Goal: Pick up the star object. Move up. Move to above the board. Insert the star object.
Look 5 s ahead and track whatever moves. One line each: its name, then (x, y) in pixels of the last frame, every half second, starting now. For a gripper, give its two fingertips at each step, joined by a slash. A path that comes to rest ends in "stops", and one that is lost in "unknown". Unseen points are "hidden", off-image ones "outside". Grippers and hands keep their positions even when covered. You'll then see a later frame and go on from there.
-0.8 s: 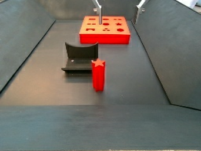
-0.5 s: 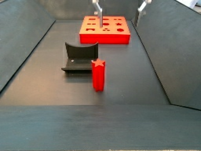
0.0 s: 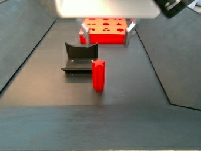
red star peg: (99, 76) (99, 76) (98, 76) (97, 74) (97, 71) (95, 57) (88, 37) (82, 14) hidden hidden hidden
gripper: (90, 46)/(122, 46) (81, 65)/(111, 66) (92, 68)/(105, 69) (91, 66)/(104, 67) (90, 63)/(104, 63) (88, 48)/(103, 48) (79, 25)/(98, 26) outside outside outside outside

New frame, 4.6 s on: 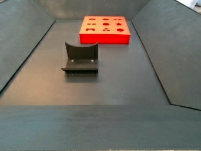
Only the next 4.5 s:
red star peg: hidden hidden hidden hidden hidden (117, 1) (118, 6) (120, 12) (120, 14) (120, 15)
gripper: outside outside outside outside outside outside outside (116, 6)/(124, 6) (117, 7)/(124, 7) (117, 7)/(125, 7)

